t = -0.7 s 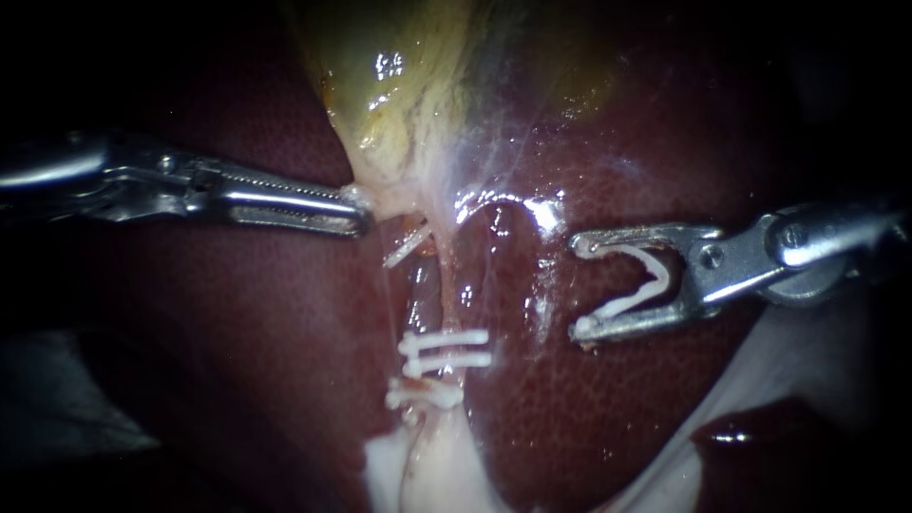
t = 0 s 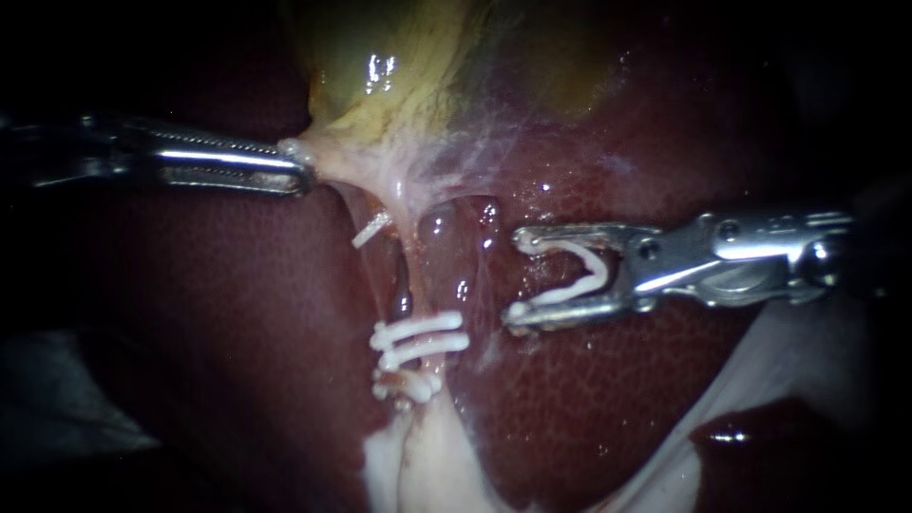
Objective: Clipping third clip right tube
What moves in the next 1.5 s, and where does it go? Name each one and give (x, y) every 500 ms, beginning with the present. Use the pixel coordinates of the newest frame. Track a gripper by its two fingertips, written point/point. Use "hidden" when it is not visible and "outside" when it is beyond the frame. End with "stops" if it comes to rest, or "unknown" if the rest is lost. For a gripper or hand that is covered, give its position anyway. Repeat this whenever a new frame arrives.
white surgical clip: (567, 278) (458, 277) (411, 279) (405, 268)
right gripper: (517, 238)/(509, 318) (421, 247)/(404, 311) (369, 252)/(358, 310) (355, 244)/(351, 299)

